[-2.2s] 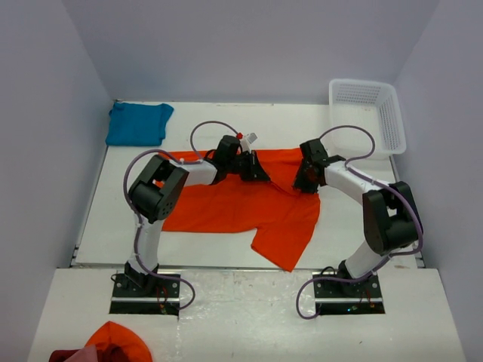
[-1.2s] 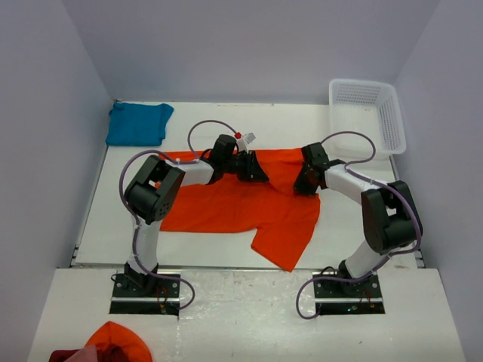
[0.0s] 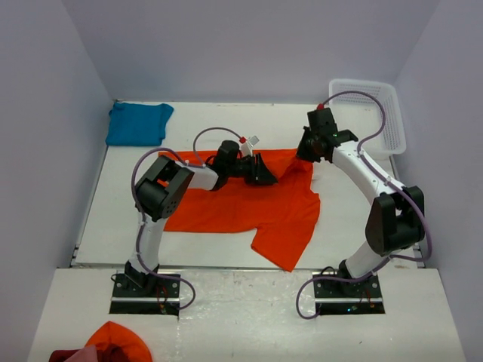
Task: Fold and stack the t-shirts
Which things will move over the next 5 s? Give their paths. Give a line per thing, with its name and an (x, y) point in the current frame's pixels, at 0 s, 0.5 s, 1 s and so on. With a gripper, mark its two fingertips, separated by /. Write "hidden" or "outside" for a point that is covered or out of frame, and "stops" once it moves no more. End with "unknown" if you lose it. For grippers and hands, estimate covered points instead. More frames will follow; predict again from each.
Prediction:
robot's left gripper: (273, 184)/(277, 182) (276, 189)/(280, 187) (275, 186)/(277, 183) (272, 183)/(274, 179) (273, 175)/(275, 171) (269, 178)/(271, 174) (269, 178)/(271, 173) (272, 175)/(273, 170) (276, 169)/(277, 164) stops
robot's right gripper: (298, 157)/(298, 157) (296, 147)/(296, 147) (295, 149)/(295, 149) (292, 144)/(292, 144) stops

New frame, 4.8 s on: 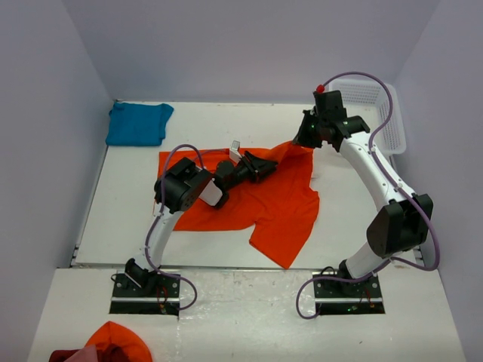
robot's left gripper: (276, 169)/(277, 164) (276, 168)/(277, 164) (277, 166)/(278, 163) (277, 159)/(278, 157) (276, 158)/(276, 158) (264, 166)/(264, 166) (277, 178)/(282, 180) (251, 188)/(256, 188) (248, 188)/(252, 190) (268, 183)/(273, 186) (270, 184)/(275, 188)
robot's right gripper: (294, 142)/(294, 142) (294, 143)/(294, 143) (294, 142)/(294, 142) (293, 140)/(293, 140) (294, 140)/(294, 140) (294, 147)/(294, 147) (291, 152)/(291, 152) (287, 147)/(287, 147) (285, 148)/(285, 148) (278, 141)/(278, 141) (277, 142)/(277, 142)

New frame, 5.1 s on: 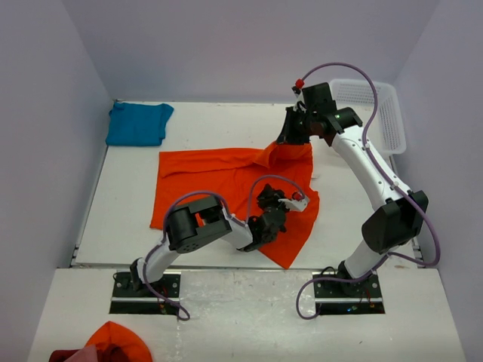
robot's left gripper: (269, 184)/(274, 188) (274, 181)/(277, 183) (272, 178)/(274, 180) (266, 173)/(268, 175) (265, 173)/(271, 179) (270, 175)/(276, 181) (275, 168)/(278, 171) (265, 170)/(265, 170) (221, 147)/(221, 147) (232, 151)/(244, 155) (255, 180)/(262, 182)
robot's right gripper: (277, 142)/(277, 142) (278, 144)/(278, 144) (280, 145)/(280, 145) (281, 146)/(281, 146) (280, 146)/(280, 146) (280, 147)/(280, 147) (282, 148)/(282, 148) (283, 147)/(283, 147) (285, 148)/(285, 148) (285, 152)/(285, 152) (286, 160)/(286, 160)

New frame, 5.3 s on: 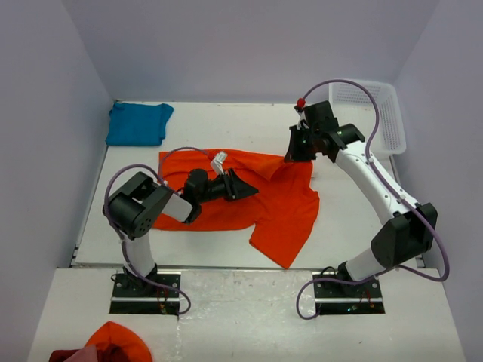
robot's left gripper: (254, 192)/(258, 191) (259, 191)/(262, 185) (263, 178)/(266, 172) (263, 182)/(265, 176) (265, 175)/(267, 169) (268, 167)/(269, 164) (262, 160)/(263, 158) (260, 149)/(260, 147) (259, 148)/(259, 148) (244, 152)/(244, 152) (247, 174)/(247, 174)
robot's right gripper: (286, 159)/(286, 159) (282, 144)/(282, 144) (283, 147)/(283, 147) (283, 147)/(283, 147) (283, 148)/(283, 148) (284, 148)/(284, 148) (284, 149)/(284, 149) (283, 150)/(283, 150) (283, 150)/(283, 150) (286, 155)/(286, 155) (289, 169)/(289, 169)

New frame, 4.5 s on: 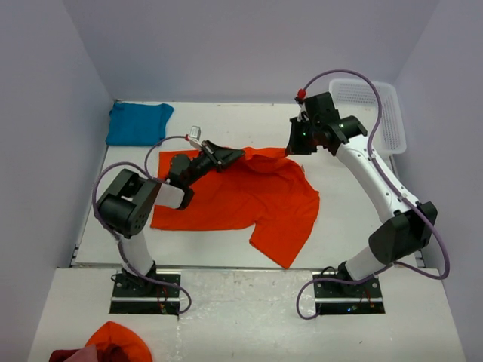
robot's left gripper: (244, 152)/(244, 152) (247, 171)/(247, 171) (245, 173)/(245, 173) (213, 172)/(213, 172) (202, 204)/(202, 204) (218, 188)/(218, 188) (217, 178)/(217, 178) (210, 181)/(210, 181) (204, 191)/(204, 191) (182, 223)/(185, 222) (179, 224)/(184, 221)
robot's right gripper: (286, 152)/(286, 152) (288, 171)/(288, 171) (298, 152)/(298, 152) (300, 123)/(303, 124) (294, 156)/(294, 156) (288, 222)/(298, 222) (283, 250)/(294, 250) (277, 264)/(287, 264) (276, 263)/(276, 263) stops

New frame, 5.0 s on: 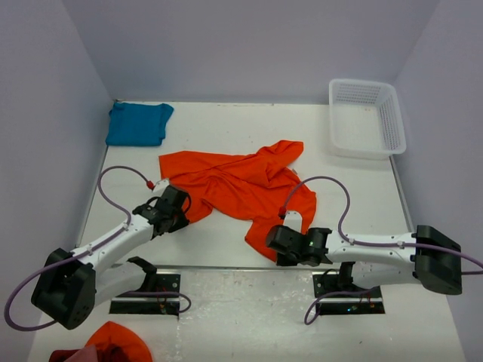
orange t-shirt: (244, 191) (244, 191) (244, 191) (244, 187) (250, 177) (255, 151) (254, 116) (253, 80) (286, 125) (239, 121) (240, 84)
robot's left gripper: (179, 224)/(184, 221) (182, 221)/(188, 219) (189, 219)/(190, 219) (186, 202)/(186, 202) (153, 150)/(153, 150) (150, 91)/(150, 91) (137, 77)/(137, 77) (126, 48)/(126, 48) (117, 57)/(117, 57) (131, 38)/(131, 38) (126, 26)/(126, 26)
robot's right gripper: (278, 260)/(278, 260) (278, 260)/(278, 260) (280, 261)/(280, 261) (272, 229)/(272, 229) (342, 122)/(342, 122) (405, 53)/(405, 53) (325, 52)/(325, 52) (363, 42)/(363, 42) (478, 87)/(478, 87) (338, 20)/(338, 20) (346, 10)/(346, 10)

